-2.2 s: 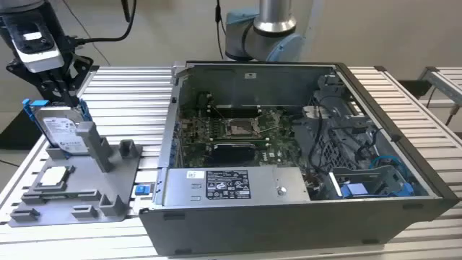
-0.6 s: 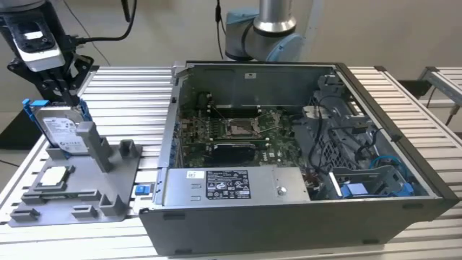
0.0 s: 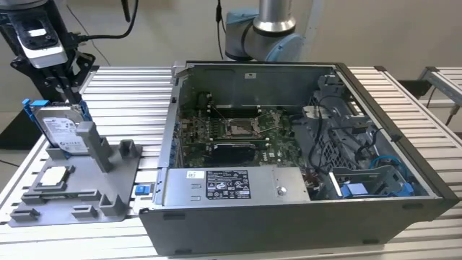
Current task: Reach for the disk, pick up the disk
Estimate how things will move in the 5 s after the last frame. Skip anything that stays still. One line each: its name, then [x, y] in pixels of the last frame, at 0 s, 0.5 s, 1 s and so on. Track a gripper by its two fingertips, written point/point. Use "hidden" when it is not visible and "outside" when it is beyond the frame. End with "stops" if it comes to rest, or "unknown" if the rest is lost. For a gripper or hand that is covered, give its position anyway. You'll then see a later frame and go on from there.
gripper: [77, 102]/[77, 102] [77, 102]/[77, 102] [78, 100]/[78, 100] [76, 98]/[76, 98] [72, 97]/[72, 97] [68, 96]/[68, 96] [64, 96]/[64, 96] [62, 95]/[62, 95] [59, 95]/[59, 95] [57, 95]/[57, 95] [55, 95]/[55, 95]

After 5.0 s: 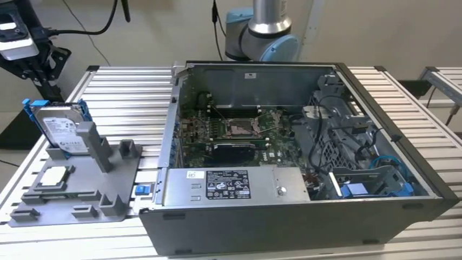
gripper: [55, 95]/[55, 95] [54, 95]/[54, 95] [51, 95]/[51, 95] [47, 94]/[47, 94] [42, 95]/[42, 95] [37, 99]/[37, 99] [37, 100]/[37, 100] stops

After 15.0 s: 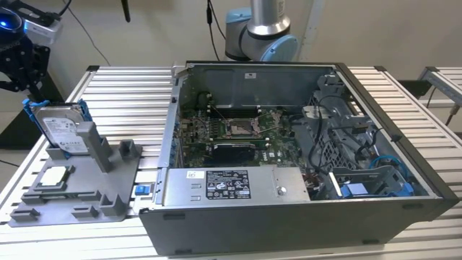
gripper: [39, 102]/[39, 102] [39, 102]/[39, 102] [53, 85]/[16, 110] [53, 85]/[16, 110] [55, 85]/[18, 110] [55, 86]/[21, 111] [54, 85]/[22, 111] stops

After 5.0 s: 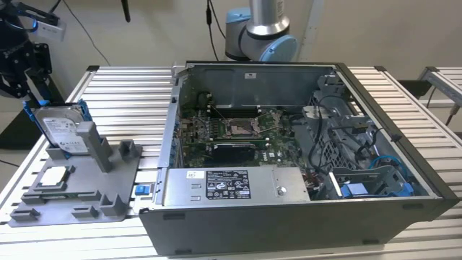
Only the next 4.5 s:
gripper: [54, 86]/[24, 112] [55, 88]/[26, 114] [56, 91]/[29, 117] [57, 94]/[31, 120] [57, 97]/[33, 123] [58, 100]/[36, 127] [59, 103]/[39, 130] stops

